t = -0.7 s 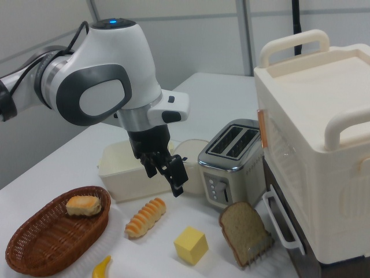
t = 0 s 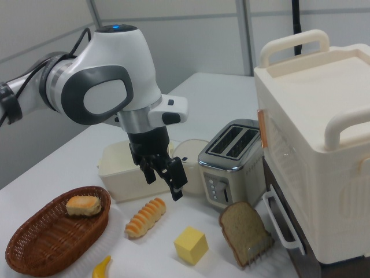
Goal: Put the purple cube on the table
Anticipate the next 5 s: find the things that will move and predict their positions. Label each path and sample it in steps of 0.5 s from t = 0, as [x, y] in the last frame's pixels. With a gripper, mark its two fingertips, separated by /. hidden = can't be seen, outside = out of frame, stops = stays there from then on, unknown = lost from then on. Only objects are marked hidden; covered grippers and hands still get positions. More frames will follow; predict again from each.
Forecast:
gripper: [178, 198]/[154, 183] [184, 214]/[162, 195] [214, 269]/[198, 236] outside outside outside outside outside outside outside outside/[198, 269]

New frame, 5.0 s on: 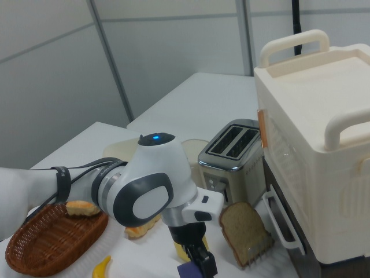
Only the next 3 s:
purple cube: [194, 276] [169, 266] [154, 261] hidden hidden hidden hidden
gripper: outside/[200, 270] [179, 267]/[168, 257] [170, 262]/[152, 248] [176, 245]/[158, 232] [193, 217]/[175, 199] [188, 214]/[165, 195] [185, 212]/[161, 193]

